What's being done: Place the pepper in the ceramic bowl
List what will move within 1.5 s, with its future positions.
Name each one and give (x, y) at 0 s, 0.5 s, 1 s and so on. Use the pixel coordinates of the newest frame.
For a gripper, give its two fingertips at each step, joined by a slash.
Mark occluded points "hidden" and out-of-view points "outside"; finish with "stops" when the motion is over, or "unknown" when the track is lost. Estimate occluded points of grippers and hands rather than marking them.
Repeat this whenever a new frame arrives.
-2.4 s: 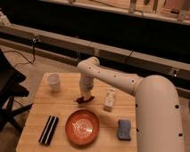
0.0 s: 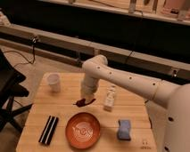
dark red chili pepper: (84, 103) (85, 115) (86, 118) (86, 121)
robot's right gripper: (86, 101)/(85, 100) (88, 114)/(85, 111) (91, 120)/(82, 111) (95, 125)/(79, 109)

